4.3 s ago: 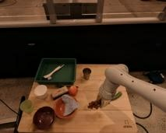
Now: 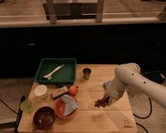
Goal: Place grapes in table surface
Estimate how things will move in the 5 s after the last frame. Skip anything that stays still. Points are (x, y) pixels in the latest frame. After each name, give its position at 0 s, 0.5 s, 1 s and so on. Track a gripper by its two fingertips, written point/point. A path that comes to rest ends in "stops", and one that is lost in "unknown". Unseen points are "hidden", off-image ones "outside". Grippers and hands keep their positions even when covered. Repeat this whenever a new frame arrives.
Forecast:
bunch of dark red grapes: (102, 103) (101, 104) (99, 106) (97, 108) (96, 110) (96, 111) (96, 111) (96, 112) (97, 112) stops
robot's right gripper: (107, 105)/(106, 103) (106, 105)/(104, 104) (103, 108)/(101, 106) (100, 110)/(98, 109) (99, 111)/(97, 110) (99, 112)/(97, 111) (100, 113)/(97, 111) (105, 116)/(92, 108) (107, 117)/(90, 107) stops

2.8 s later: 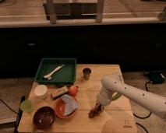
robot's right gripper: (99, 113)/(97, 112) (103, 115)/(93, 110) (107, 117)/(90, 107) stops

